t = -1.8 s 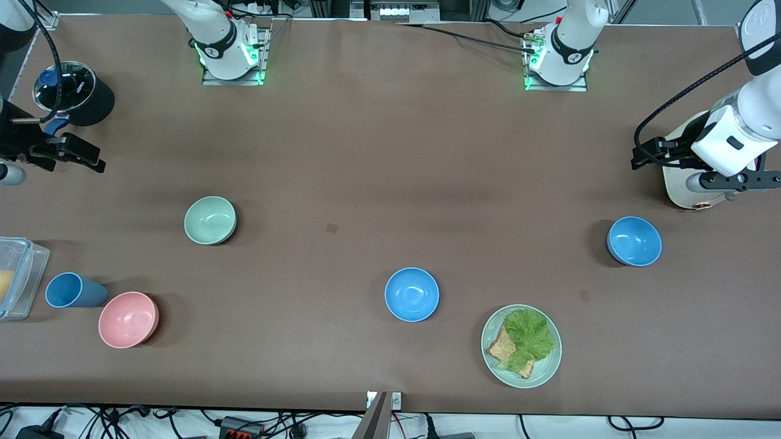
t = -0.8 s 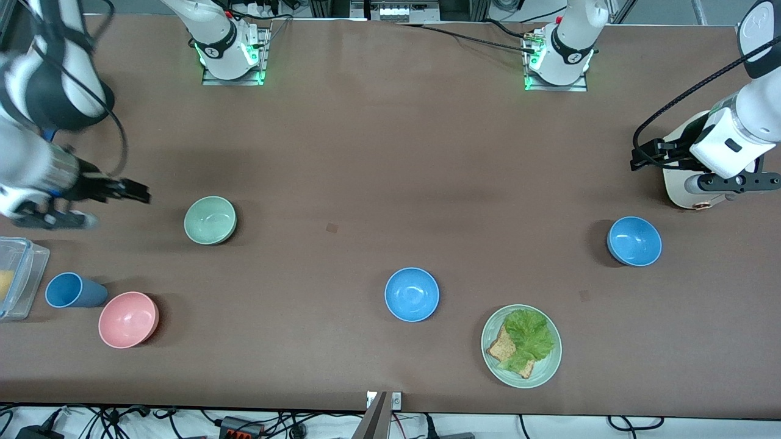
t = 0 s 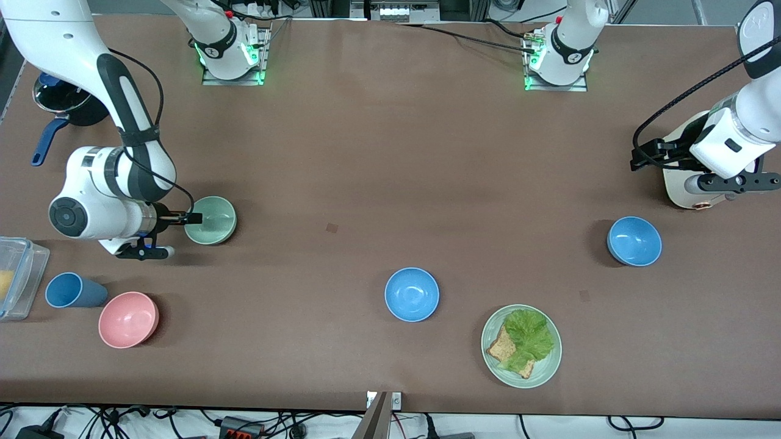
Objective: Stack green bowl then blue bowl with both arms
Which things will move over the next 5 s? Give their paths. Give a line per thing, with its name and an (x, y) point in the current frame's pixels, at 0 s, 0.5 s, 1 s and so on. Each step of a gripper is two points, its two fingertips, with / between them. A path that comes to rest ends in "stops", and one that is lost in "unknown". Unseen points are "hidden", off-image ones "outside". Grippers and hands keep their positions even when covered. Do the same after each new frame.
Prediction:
green bowl: (210, 221) (247, 218) (285, 216) (326, 209) (375, 193) (395, 193) stops
robot's left gripper: (633, 167)/(677, 166) (633, 167)/(677, 166) (633, 167)/(677, 166) (633, 167)/(677, 166) (633, 167)/(677, 166) (630, 175)/(673, 174) (627, 202)/(667, 202) (645, 230)/(681, 233) (651, 239)/(683, 244) (645, 241)/(670, 244) (644, 242)/(658, 245)
robot's right gripper: (167, 218)/(198, 218) (183, 218)/(198, 218) (217, 224)/(218, 224) (302, 213)/(304, 213) (352, 197)/(354, 197) (371, 197)/(373, 197) (353, 208)/(377, 207) (237, 230)/(277, 234) (153, 235)/(194, 241) (75, 220)/(119, 224) (37, 202)/(85, 203)

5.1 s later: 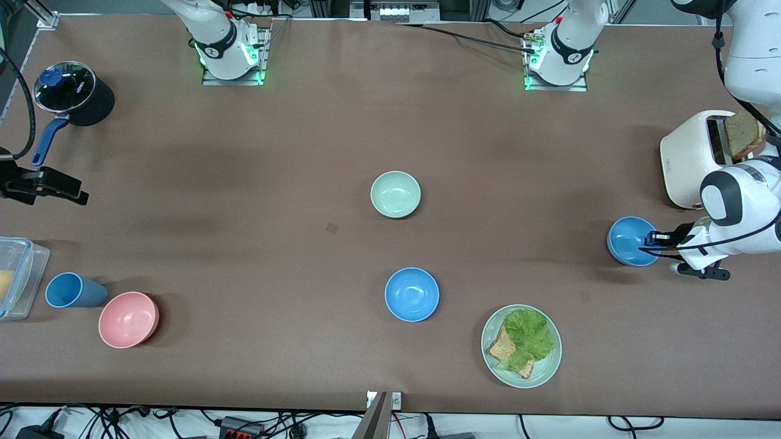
blue bowl: (633, 241) (623, 236) (596, 222) (542, 210) (453, 201) (424, 194) (404, 189) (402, 188) stops
robot's left gripper: (645, 242)/(655, 244) (641, 241)/(642, 241) (615, 229)/(617, 229) (561, 213)/(563, 213) (462, 198)/(464, 198) (429, 186)/(430, 185) (420, 181)/(421, 181) stops
robot's right gripper: (36, 200)/(85, 200) (41, 194)/(89, 195) (55, 173)/(101, 173) (57, 167)/(102, 167) stops

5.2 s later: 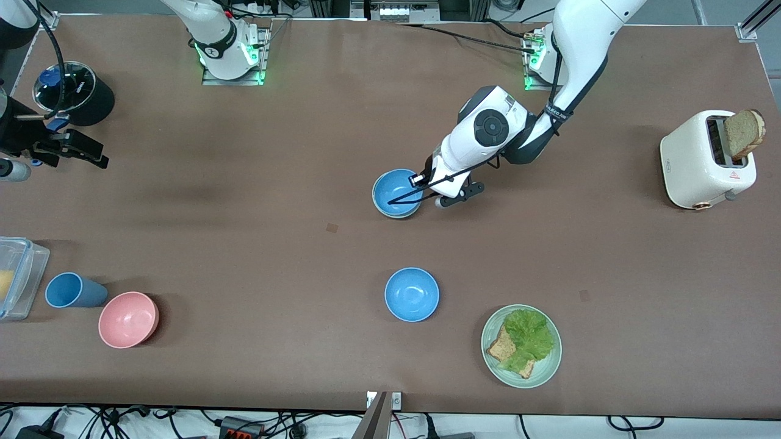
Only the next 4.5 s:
robot's left gripper: (416, 185)/(421, 183) (420, 189)/(426, 186) (435, 195)/(440, 192) (485, 206)/(491, 205) (550, 222)/(557, 222) (612, 225)/(621, 228) (654, 214)/(667, 217) (650, 182)/(673, 183) (642, 166)/(689, 168) (635, 165)/(682, 170)

